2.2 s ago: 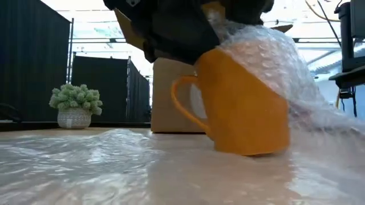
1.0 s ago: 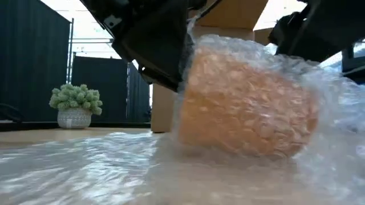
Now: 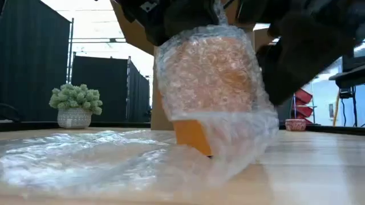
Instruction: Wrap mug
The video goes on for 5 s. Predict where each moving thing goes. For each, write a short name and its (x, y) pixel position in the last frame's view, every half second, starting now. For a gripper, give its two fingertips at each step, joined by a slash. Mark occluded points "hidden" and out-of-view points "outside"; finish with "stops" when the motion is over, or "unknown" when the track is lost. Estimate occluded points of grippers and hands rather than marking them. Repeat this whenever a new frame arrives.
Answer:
orange mug: (211, 97) (217, 97) (219, 96) (222, 96) (219, 97) (213, 97) (208, 97) (202, 96) (212, 93) (205, 94) (198, 97)
clear bubble wrap sheet: (168, 128) (172, 126) (174, 131) (174, 133) (174, 129) (174, 125) (174, 123) (174, 121) (164, 114) (161, 116) (160, 117)
left gripper: (220, 46)/(204, 61) (217, 50)/(202, 64) (218, 51)/(204, 65) (224, 50)/(211, 63) (216, 53)/(202, 65) (202, 55)/(189, 67) (192, 56)/(180, 68) (182, 57)/(171, 68) (194, 43)/(182, 52) outside outside
right gripper: (262, 94)/(276, 107) (246, 48)/(258, 52) (228, 49)/(241, 56) (234, 51)/(247, 58) (232, 54)/(245, 61) (225, 55)/(239, 62) (219, 54)/(233, 62) (212, 52)/(227, 61) (235, 49)/(249, 60) (222, 50)/(237, 58) (206, 51)/(224, 56)

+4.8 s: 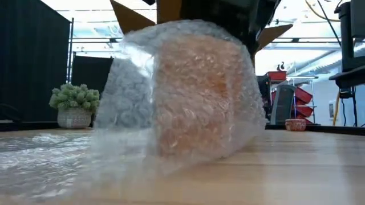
orange mug: (198, 96) (198, 98) (199, 100) (204, 99) (205, 99) (206, 100) (208, 100) (210, 99) (216, 100) (220, 99) (222, 99)
clear bubble wrap sheet: (160, 118) (160, 115) (160, 113) (161, 116) (161, 117) (161, 117) (162, 117) (165, 122) (168, 137) (170, 141) (172, 142)
left gripper: outside outside outside outside (183, 47)/(169, 66) (187, 51)/(174, 68) (188, 51)/(175, 68) (192, 50)/(181, 67) (200, 48)/(193, 65) (206, 48)/(198, 65) (209, 48)/(200, 65)
right gripper: (208, 51)/(225, 57) (203, 50)/(222, 54) (199, 49)/(219, 52) (197, 51)/(217, 54) (200, 52)/(219, 55) (215, 51)/(228, 54) (214, 49)/(227, 52) (211, 52)/(226, 54) (213, 58)/(230, 60) (215, 61)/(232, 62) (217, 61)/(234, 63)

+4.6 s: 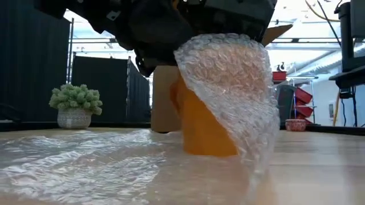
clear bubble wrap sheet: (170, 141) (173, 142) (176, 142) (176, 142) (177, 142) (181, 143) (184, 143) (184, 143) (185, 143) (183, 143) (181, 143)
left gripper: (206, 48)/(198, 65) (209, 48)/(201, 65) (212, 48)/(203, 65) (212, 48)/(203, 65) (213, 48)/(204, 65) (214, 48)/(205, 65) (215, 48)/(205, 65) (215, 48)/(205, 65) (215, 48)/(205, 65) (161, 52)/(148, 64) (108, 56)/(91, 63)
right gripper: (216, 61)/(233, 63) (218, 61)/(234, 63) (220, 61)/(235, 63) (229, 54)/(242, 56) (225, 65)/(241, 67) (227, 61)/(242, 63) (227, 56)/(241, 58) (225, 52)/(237, 55) (222, 48)/(234, 51) (243, 36)/(252, 39) (263, 24)/(270, 27)

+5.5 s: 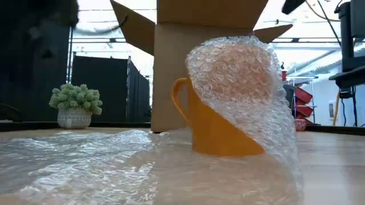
orange mug: (226, 100) (226, 100) (226, 100) (226, 100) (226, 100) (226, 100) (226, 100) (226, 100) (232, 100) (237, 100) (242, 100)
clear bubble wrap sheet: (180, 143) (179, 143) (176, 141) (165, 132) (214, 117) (228, 108) (194, 102) (180, 100) (236, 100) (267, 101) (269, 103)
left gripper: (54, 60)/(34, 63) (5, 100)/(0, 105) (18, 116)/(7, 118) (48, 74)/(34, 77) (145, 3)/(134, 6) (197, 3)/(182, 9) (187, 19)/(174, 27) (195, 24)/(184, 33) (226, 25)/(214, 38) (240, 29)/(226, 45) (240, 34)/(224, 54)
right gripper: (283, 13)/(288, 15) (309, 66)/(314, 69) (301, 71)/(308, 75) (293, 67)/(299, 71) (283, 59)/(289, 63) (280, 60)/(286, 64) (275, 48)/(280, 51) (255, 32)/(262, 37) (263, 25)/(275, 29) (272, 18)/(286, 21) (273, 10)/(287, 13)

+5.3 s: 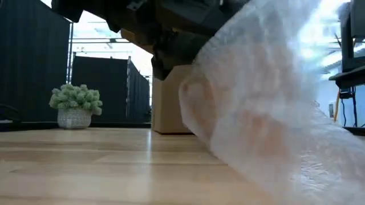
orange mug: (244, 101) (248, 101) (254, 101) (259, 100) (263, 100) (263, 100) (263, 100) (267, 100) (273, 101) (275, 101) (278, 101)
clear bubble wrap sheet: (271, 104) (278, 98) (286, 92) (288, 92) (290, 92) (289, 91) (289, 91) (291, 92) (295, 93) (297, 93) (300, 95)
left gripper: (240, 37)/(222, 60) (237, 37)/(221, 59) (219, 55)/(208, 69) (202, 73)/(194, 87) (209, 66)/(199, 87) (208, 41)/(197, 57) (220, 36)/(207, 55) (234, 44)/(220, 68) (238, 44)/(225, 69) (239, 44)/(226, 69) (242, 45)/(229, 69)
right gripper: (274, 6)/(288, 9) (299, 32)/(312, 36) (336, 67)/(349, 74) (338, 64)/(351, 73) (343, 53)/(357, 62) (341, 60)/(356, 68) (339, 65)/(354, 74) (342, 60)/(355, 69) (345, 46)/(359, 57) (347, 46)/(360, 56) (348, 59)/(362, 68)

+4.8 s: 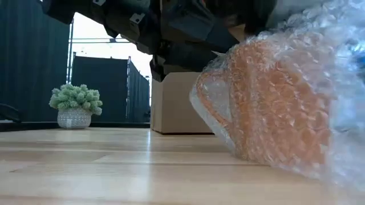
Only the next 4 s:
orange mug: (277, 101) (281, 100) (286, 100) (287, 100) (288, 100) (285, 99) (283, 98) (282, 98) (278, 98)
left gripper: (242, 45)/(228, 69) (242, 44)/(229, 69) (242, 43)/(231, 68) (244, 43)/(232, 68) (245, 43)/(232, 68) (242, 41)/(230, 66) (220, 1)/(206, 6) (262, 7)/(251, 20) (278, 18)/(266, 30)
right gripper: (349, 60)/(362, 68) (347, 57)/(361, 67) (345, 55)/(360, 66) (345, 57)/(359, 68) (345, 60)/(359, 72) stops

